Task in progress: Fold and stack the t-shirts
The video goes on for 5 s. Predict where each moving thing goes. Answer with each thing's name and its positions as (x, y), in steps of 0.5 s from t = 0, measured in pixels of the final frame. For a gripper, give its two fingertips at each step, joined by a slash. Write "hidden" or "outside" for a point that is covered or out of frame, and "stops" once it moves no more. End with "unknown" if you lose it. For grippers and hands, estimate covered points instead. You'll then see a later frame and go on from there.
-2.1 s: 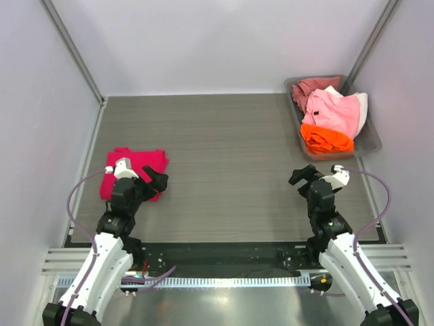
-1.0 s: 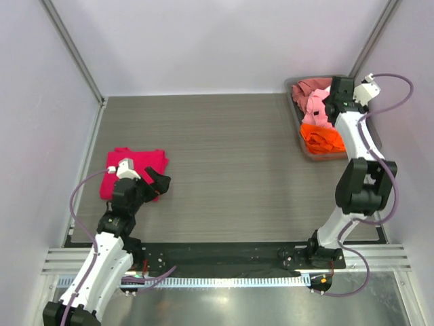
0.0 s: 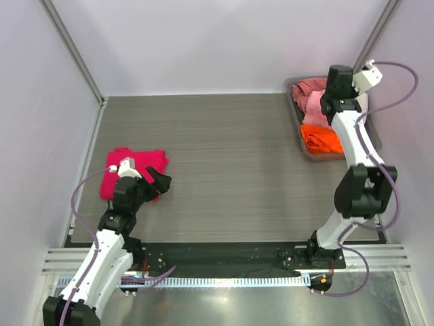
pink t-shirt: (329, 111) (288, 126) (274, 156) (278, 158) (276, 162) (273, 164) (274, 164) (263, 156) (241, 164) (227, 176) (227, 176)
folded crimson t-shirt: (133, 174) (133, 174) (133, 174) (130, 175) (117, 177) stops
robot's left gripper: (152, 185)/(169, 177) (156, 185)/(174, 177) (172, 178)/(190, 171) (171, 175)/(186, 165) (157, 176)/(174, 163) (205, 152)/(221, 147) (197, 163)/(213, 159) (170, 168)/(189, 162) (143, 180)/(164, 168) (148, 186)/(171, 176) (147, 179)/(168, 167)
robot's right gripper: (340, 93)/(340, 93) (308, 60)/(308, 60) (289, 117)/(289, 117) (291, 125)/(291, 125) (280, 132)/(280, 132) (269, 135)/(269, 135) (275, 137)/(275, 137) (277, 92)/(277, 92) (186, 156)/(207, 152) (243, 136)/(259, 138) (251, 148)/(265, 149)

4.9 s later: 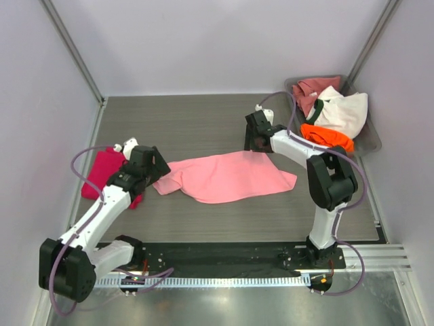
pink t-shirt: (227, 176) (227, 176) (228, 176) (224, 158) (218, 133) (212, 163) (214, 162) stops
robot's left gripper: (145, 179)/(166, 167) (151, 179)/(169, 169) (160, 177)/(169, 170) (158, 152)/(158, 152) (138, 126)/(138, 126) (142, 118)/(142, 118) (155, 126)/(174, 114) (150, 171)/(169, 159) (166, 206)/(181, 198) (167, 218)/(180, 210) (177, 218)/(178, 218)
robot's right gripper: (250, 148)/(264, 149) (260, 149)/(260, 149) (261, 147)/(261, 147) (268, 134)/(268, 134) (289, 109)/(289, 109) (295, 116)/(295, 116) (258, 124)/(276, 130) (276, 150)/(292, 155) (285, 170)/(297, 175) (287, 170)/(298, 175) (289, 171)/(299, 176)

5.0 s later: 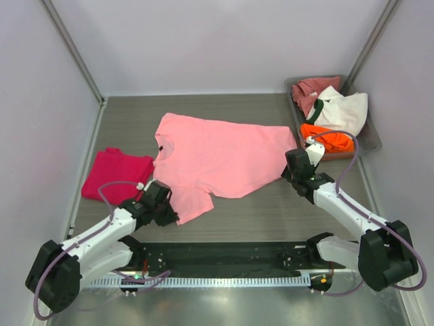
pink t-shirt: (215, 160) (224, 152) (225, 146) (215, 142) (207, 137) (205, 137) (205, 137) (205, 136) (206, 134) (217, 115) (209, 170)
robot's left gripper: (177, 218)/(178, 217) (176, 158)/(176, 158) (166, 131)/(166, 131) (161, 121)/(161, 121) (159, 110)/(159, 110) (159, 108)/(159, 108) (158, 108)/(158, 108) (157, 108)/(157, 108) (152, 106)/(152, 106) (110, 78)/(110, 78) (66, 83)/(66, 83)
robot's right gripper: (289, 171)/(299, 176) (287, 173)/(297, 177) (281, 175)/(291, 179) (277, 154)/(277, 154) (269, 122)/(282, 128) (274, 139)/(282, 143) (268, 144)/(275, 147) (271, 143)/(272, 144) (284, 128)/(284, 128) (316, 103)/(316, 103) (366, 117)/(366, 117)

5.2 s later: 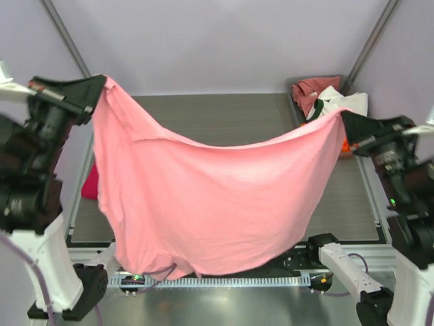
pink t-shirt: (206, 193) (201, 127) (206, 79) (231, 126) (222, 153) (222, 156) (222, 152) (222, 149) stops
robot's left gripper: (104, 73)/(104, 73) (129, 17)/(129, 17) (133, 21)/(133, 21) (168, 135)/(168, 135) (161, 178)/(161, 178) (164, 172)/(164, 172) (167, 149)/(167, 149) (168, 140)/(168, 140) (163, 139)/(163, 139) (168, 134)/(168, 134) (174, 134)/(174, 134)
robot's right gripper: (343, 110)/(343, 110) (295, 76)/(295, 76) (296, 70)/(296, 70) (297, 144)/(297, 144) (304, 177)/(304, 177) (307, 190)/(307, 190) (305, 187)/(305, 187) (302, 176)/(302, 176) (300, 169)/(300, 169) (298, 162)/(304, 168) (299, 172)/(305, 181)

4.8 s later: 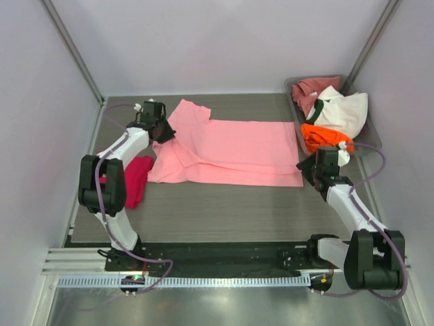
folded crimson t-shirt: (117, 177) (117, 177) (117, 177) (117, 177) (117, 177) (113, 177) (105, 179) stops
robot's left gripper: (173, 136)/(173, 136) (177, 128)/(177, 128) (175, 134)/(185, 128) (150, 156)/(169, 144) (151, 178)/(166, 164) (137, 177)/(150, 161) (141, 174)/(153, 158) (154, 180)/(164, 166) (157, 180)/(164, 168) (157, 170)/(157, 170) (143, 160)/(143, 160)
robot's right gripper: (299, 164)/(305, 173) (298, 181)/(303, 190) (303, 184)/(303, 184) (307, 186)/(307, 186) (310, 183)/(310, 183) (310, 184)/(310, 184) (310, 184)/(310, 184) (310, 185)/(310, 185) (311, 186)/(311, 186) (311, 184)/(311, 184) (307, 173)/(307, 173)

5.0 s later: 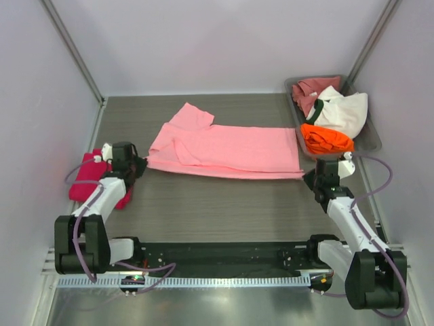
pink t-shirt: (222, 147) (204, 128) (210, 154) (204, 133) (210, 104) (216, 113) (214, 136) (212, 149) (211, 158) stops
robot's left gripper: (145, 162)/(145, 162) (116, 111)/(116, 111) (94, 110)/(94, 109) (126, 92)/(126, 92) (126, 48)/(126, 48) (153, 132)/(153, 132) (146, 148)/(146, 148) (140, 171)/(140, 171) (131, 190)/(144, 171) (137, 151)/(152, 135) (146, 125)/(159, 111)
robot's right gripper: (308, 176)/(308, 176) (311, 112)/(311, 112) (340, 108)/(340, 108) (305, 98)/(305, 98) (300, 62)/(300, 62) (291, 133)/(291, 133) (293, 155)/(293, 155) (295, 174)/(295, 174) (298, 175)/(307, 185) (283, 138)/(295, 143) (267, 128)/(277, 130)

